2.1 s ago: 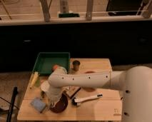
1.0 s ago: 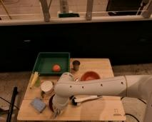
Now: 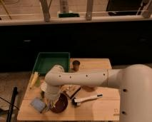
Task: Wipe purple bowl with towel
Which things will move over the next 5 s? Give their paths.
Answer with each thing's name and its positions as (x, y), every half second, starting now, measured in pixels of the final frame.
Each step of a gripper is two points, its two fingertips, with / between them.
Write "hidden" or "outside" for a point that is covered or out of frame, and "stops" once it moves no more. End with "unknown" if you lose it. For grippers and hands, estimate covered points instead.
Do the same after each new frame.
small grey towel: (48, 107) (54, 109) (58, 111) (55, 108) (49, 107) (53, 112) (57, 114) (57, 109) (54, 110) (52, 115) (58, 114)
robot's right gripper: (50, 108)/(49, 108) (53, 112)/(52, 112) (61, 112)/(60, 112) (57, 107)/(56, 107) (49, 107)/(48, 107) (52, 115)/(51, 115) (60, 115)/(59, 115) (60, 108)/(59, 108) (52, 108)/(51, 108) (53, 115)/(52, 115) (60, 116)/(59, 115)

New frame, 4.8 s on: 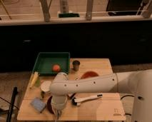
small grey towel: (57, 116) (60, 110) (52, 108) (50, 108) stops
robot's right gripper: (58, 117)/(57, 117) (61, 110)/(60, 110) (53, 108)/(52, 108) (49, 109)/(48, 109) stops

